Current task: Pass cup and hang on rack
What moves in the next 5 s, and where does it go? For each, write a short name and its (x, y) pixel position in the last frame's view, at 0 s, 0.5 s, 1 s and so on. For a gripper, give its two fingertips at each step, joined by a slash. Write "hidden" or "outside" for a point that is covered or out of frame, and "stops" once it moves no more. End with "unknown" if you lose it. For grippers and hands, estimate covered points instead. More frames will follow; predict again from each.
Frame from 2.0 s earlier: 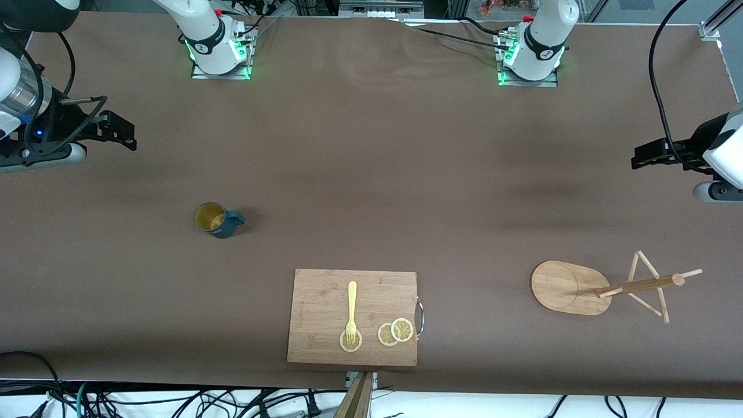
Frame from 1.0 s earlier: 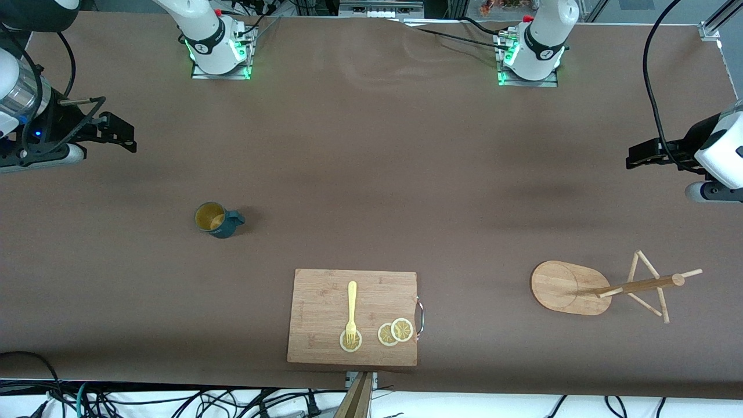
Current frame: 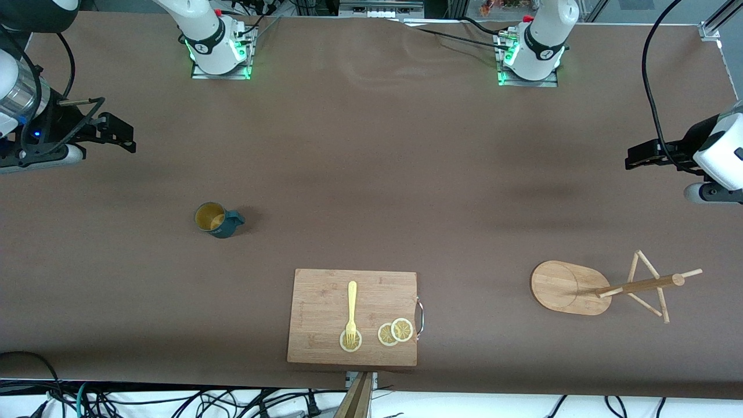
robot's right gripper: (87, 155)/(132, 149) (87, 155)/(132, 149) (88, 155)/(133, 150) (95, 163)/(138, 157) (127, 186)/(166, 181) (153, 217)/(188, 211) (173, 226)/(205, 220) (180, 224)/(207, 219) (187, 225)/(206, 222) (193, 225)/(206, 222) (199, 224)/(205, 223)

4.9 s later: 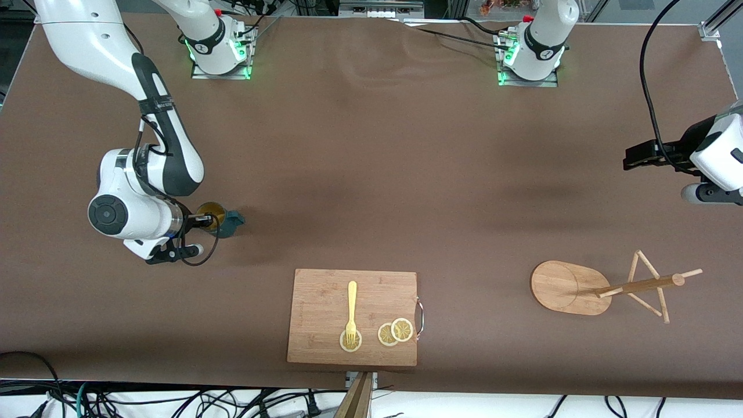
teal mug with yellow interior: (219, 219) (223, 223) (290, 203) (358, 183) (392, 169) (423, 155) (431, 151) stops
robot's right gripper: (198, 224)/(206, 222) (202, 223)/(204, 223) (242, 219)/(243, 219) (334, 187)/(336, 187) (402, 159)/(404, 158) (415, 148)/(418, 147) (413, 148)/(421, 146) (407, 146)/(427, 142) (348, 162)/(386, 157) (238, 173)/(281, 171) (149, 159)/(193, 155)

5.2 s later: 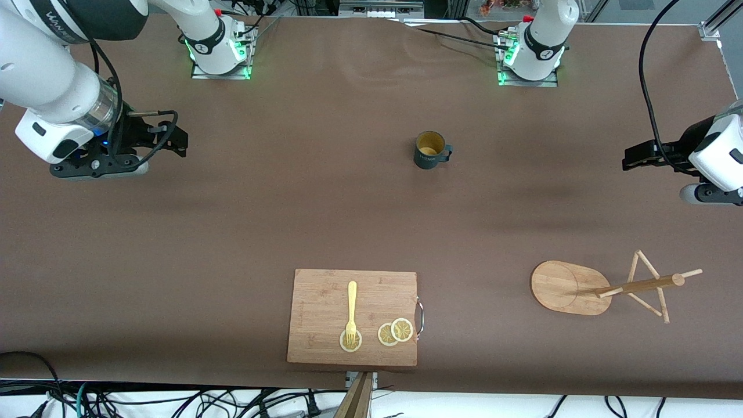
robot's left gripper: (625, 165)/(672, 166) (616, 168)/(660, 170) (611, 171)/(654, 173) (572, 179)/(611, 187) (542, 174)/(573, 193) (527, 162)/(544, 193) (504, 156)/(509, 190) (489, 147)/(487, 180) (488, 144)/(485, 175) (475, 151)/(474, 180) (464, 151)/(463, 179)
robot's right gripper: (136, 156)/(181, 153) (117, 159)/(164, 156) (118, 153)/(165, 152) (117, 153)/(164, 152) (106, 155)/(152, 155) stops

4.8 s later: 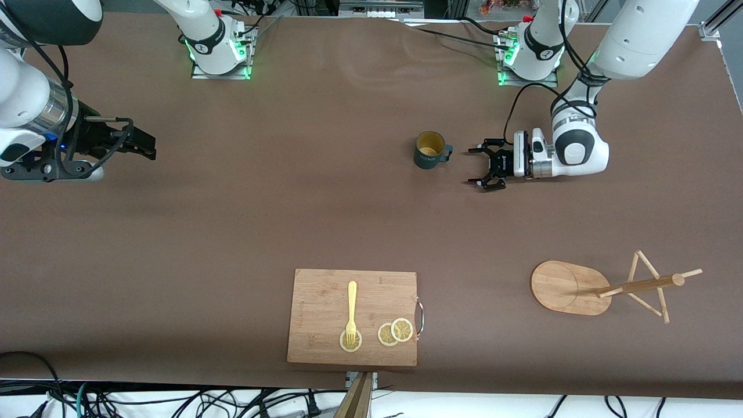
teal mug with yellow interior: (432, 151) (432, 151) (432, 151) (432, 151) (430, 149) (438, 157) (458, 168) (513, 173) (568, 178) (605, 211) (624, 233)
robot's left gripper: (468, 153)/(467, 181) (458, 146)/(457, 174) (446, 138)/(446, 166) (445, 137)/(446, 165) (440, 146)/(440, 157) (444, 154)/(445, 161) (467, 159)/(468, 166) (526, 150)/(525, 157) (587, 159)/(583, 162) (617, 195)/(610, 196) (635, 216)/(627, 216)

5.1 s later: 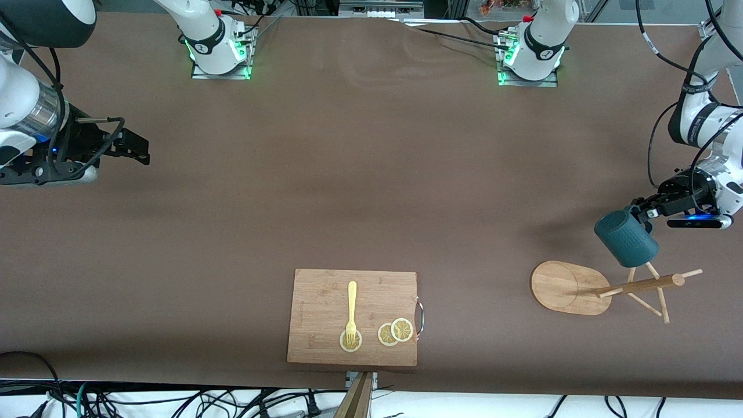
teal mug with yellow interior: (627, 237) (630, 244) (634, 250) (635, 255) stops
robot's left gripper: (636, 219)/(628, 219) (637, 230)/(628, 230) (642, 235)/(633, 235) (643, 237)/(633, 236) (647, 232)/(623, 233) (635, 191)/(614, 193) (642, 158)/(646, 165) (624, 168)/(652, 176) (634, 193)/(677, 200) (674, 172)/(724, 176) (646, 168)/(694, 169)

